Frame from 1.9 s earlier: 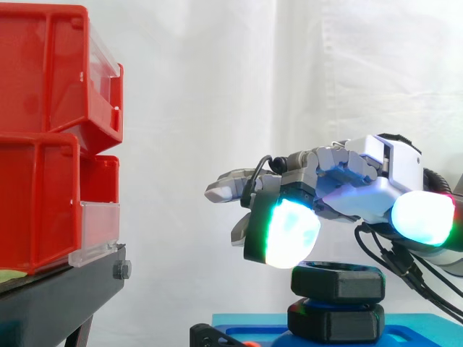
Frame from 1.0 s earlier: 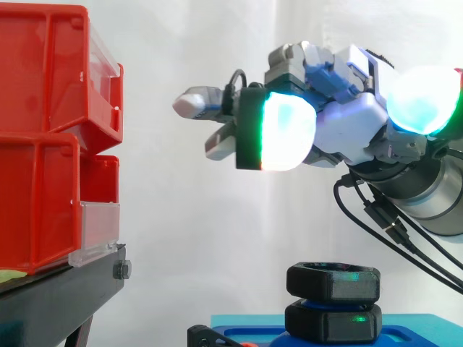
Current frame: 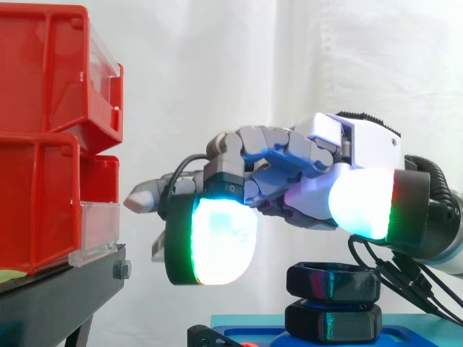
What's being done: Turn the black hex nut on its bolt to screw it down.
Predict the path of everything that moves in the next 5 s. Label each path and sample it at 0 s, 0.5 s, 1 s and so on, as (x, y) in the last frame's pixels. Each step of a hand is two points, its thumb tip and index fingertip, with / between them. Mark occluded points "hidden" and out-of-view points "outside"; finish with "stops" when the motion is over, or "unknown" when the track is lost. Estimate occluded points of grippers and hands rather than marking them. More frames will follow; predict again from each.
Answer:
five-fingered robot hand: (341, 200)/(229, 259) (356, 219)/(247, 279) (368, 234)/(263, 294) (368, 235)/(268, 292) (372, 233)/(273, 283) (376, 229)/(281, 273) (362, 182)/(269, 220) (346, 163)/(253, 204) (329, 177)/(231, 233) (325, 184)/(222, 250) (342, 204)/(237, 275)

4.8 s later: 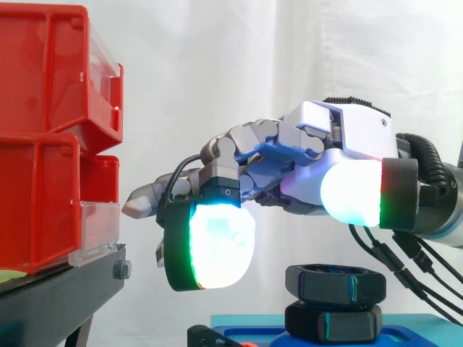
five-fingered robot hand: (333, 190)/(228, 262) (355, 225)/(251, 296) (365, 247)/(262, 315) (383, 249)/(280, 319) (392, 244)/(288, 315) (391, 236)/(284, 308) (393, 220)/(286, 291) (396, 201)/(292, 268) (398, 183)/(296, 246) (397, 167)/(291, 226) (397, 151)/(286, 205)

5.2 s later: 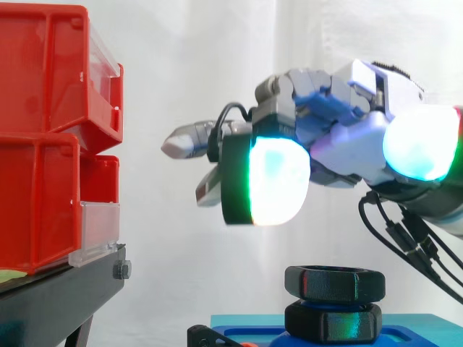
five-fingered robot hand: (396, 145)/(284, 197) (399, 181)/(285, 235) (403, 192)/(289, 244) (408, 196)/(293, 247) (410, 204)/(293, 255) (407, 218)/(287, 269) (405, 232)/(281, 284) (407, 240)/(284, 291) (404, 237)/(282, 283) (400, 237)/(277, 282) (394, 244)/(273, 287)

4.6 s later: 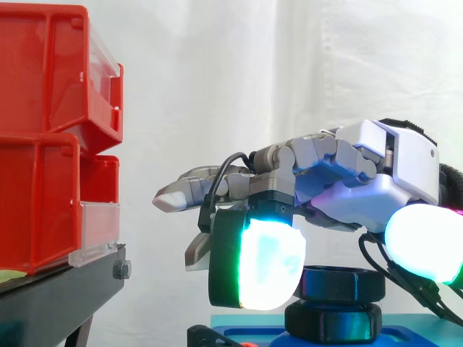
five-fingered robot hand: (399, 237)/(276, 283) (393, 246)/(273, 288) (387, 258)/(267, 298) (381, 270)/(262, 307) (375, 283)/(257, 316) (376, 268)/(260, 303) (378, 254)/(263, 289) (378, 248)/(267, 282) (377, 248)/(269, 280) (375, 245)/(273, 271) (377, 236)/(281, 259)

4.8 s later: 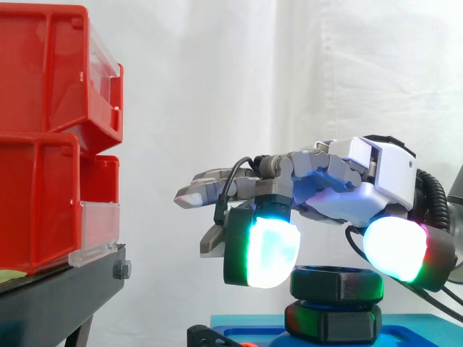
five-fingered robot hand: (375, 244)/(277, 266) (381, 225)/(287, 249) (386, 198)/(289, 226) (368, 194)/(251, 234) (369, 224)/(241, 270) (379, 243)/(252, 290) (384, 248)/(260, 294) (387, 251)/(269, 296) (387, 251)/(275, 292) (395, 235)/(283, 284) (399, 230)/(283, 274)

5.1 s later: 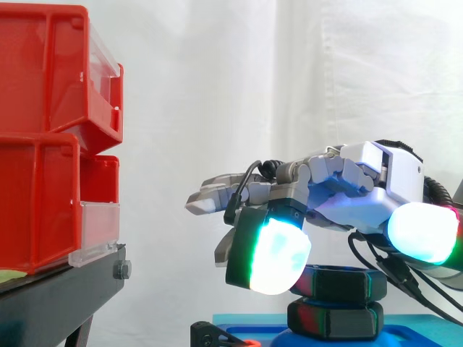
five-fingered robot hand: (399, 230)/(283, 272) (404, 234)/(284, 266) (395, 220)/(274, 257) (387, 205)/(264, 249) (380, 191)/(251, 242) (377, 183)/(236, 247) (388, 218)/(248, 280) (392, 234)/(257, 293) (398, 232)/(270, 283) (402, 229)/(277, 276) (402, 228)/(273, 268)

